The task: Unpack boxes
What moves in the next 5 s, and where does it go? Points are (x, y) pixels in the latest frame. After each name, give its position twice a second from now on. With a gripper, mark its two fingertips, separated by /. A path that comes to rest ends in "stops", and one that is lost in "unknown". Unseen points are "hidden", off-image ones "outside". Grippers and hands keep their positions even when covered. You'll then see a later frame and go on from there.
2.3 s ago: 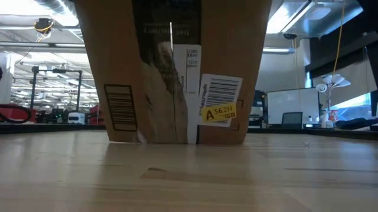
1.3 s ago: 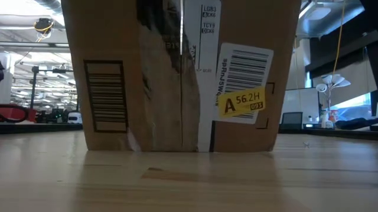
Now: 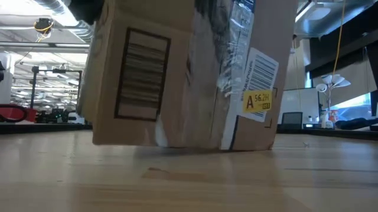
brown cardboard box: (190, 56) (198, 58) (207, 60) (207, 59) (207, 59) (207, 60) (206, 61) (205, 62) (200, 64) (204, 34) (195, 59)
left gripper: (109, 32)/(115, 32) (119, 47)/(125, 47) (129, 62)/(135, 62) (130, 63)/(136, 63) (130, 64)/(136, 64) (130, 66)/(136, 66) (131, 68)/(137, 68) (130, 69)/(136, 69) (125, 69)/(131, 69) (123, 50)/(129, 50) (112, 65)/(118, 65)
right gripper: outside outside outside outside (297, 11)/(301, 12) (286, 11)/(292, 12) (279, 17)/(287, 20) (286, 39)/(296, 47) (270, 24)/(283, 34) outside outside

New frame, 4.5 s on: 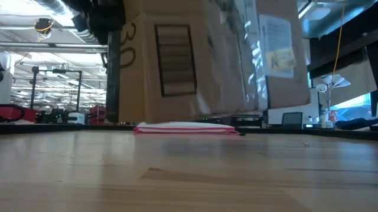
brown cardboard box: (204, 34) (195, 59) (192, 59) (205, 65) (207, 74) (204, 78) (198, 80) (193, 81) (192, 81) (193, 78) (194, 62)
left gripper: (123, 50)/(129, 50) (112, 65)/(118, 65) (111, 67)/(117, 67) (124, 79)/(130, 79) (127, 90)/(133, 90) (122, 98)/(129, 97) (114, 103)/(123, 101) (107, 109)/(116, 105) (107, 91)/(119, 87) (109, 69)/(123, 65) (111, 57)/(122, 54)

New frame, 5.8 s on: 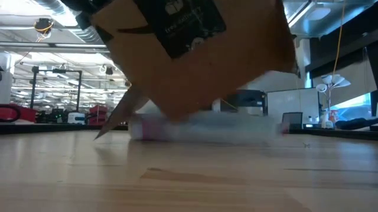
brown cardboard box: (195, 35) (198, 12) (183, 34) (126, 58) (32, 77) (0, 82) (0, 82) (0, 82) (0, 82) (0, 82) (5, 82)
clear bubble wrap: (207, 130) (211, 135) stops
left gripper: (115, 38)/(121, 35) (130, 29)/(136, 26) (119, 42)/(126, 40) (98, 51)/(105, 50) (66, 52)/(72, 52) (50, 50)/(56, 50) outside outside outside outside outside

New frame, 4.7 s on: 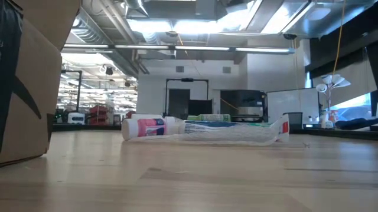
brown cardboard box: (0, 82) (9, 81) (38, 77) (50, 74) (53, 71) (54, 72) (56, 73) (56, 73) (55, 73) (54, 72) (54, 67)
right gripper: outside outside outside outside outside outside outside outside outside (145, 19)/(146, 35) (138, 16)/(141, 27)

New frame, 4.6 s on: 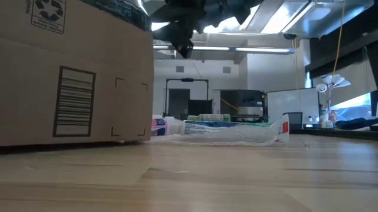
brown cardboard box: (54, 72) (54, 64) (58, 61) (58, 65) (50, 69) (50, 77) stops
left gripper: outside outside outside outside outside outside outside outside (124, 56)/(131, 52) (135, 73)/(141, 69) (153, 100)/(157, 98)
right gripper: (145, 19)/(146, 35) (135, 12)/(139, 21) (132, 3)/(137, 7) (128, 15)/(132, 19) (121, 38)/(124, 41) (130, 39)/(134, 50) (144, 33)/(149, 47) (160, 22)/(168, 36) (176, 11)/(186, 26) outside outside

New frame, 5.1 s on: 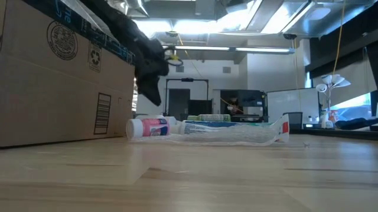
left gripper: (157, 106)/(161, 104) (151, 115)/(157, 113) (146, 124)/(154, 122) (146, 126)/(154, 125) (147, 126)/(155, 125) (149, 127)/(156, 125) (150, 127)/(158, 125) (157, 120)/(167, 118) (167, 110)/(172, 107) (159, 112)/(166, 108) (154, 117)/(162, 115)

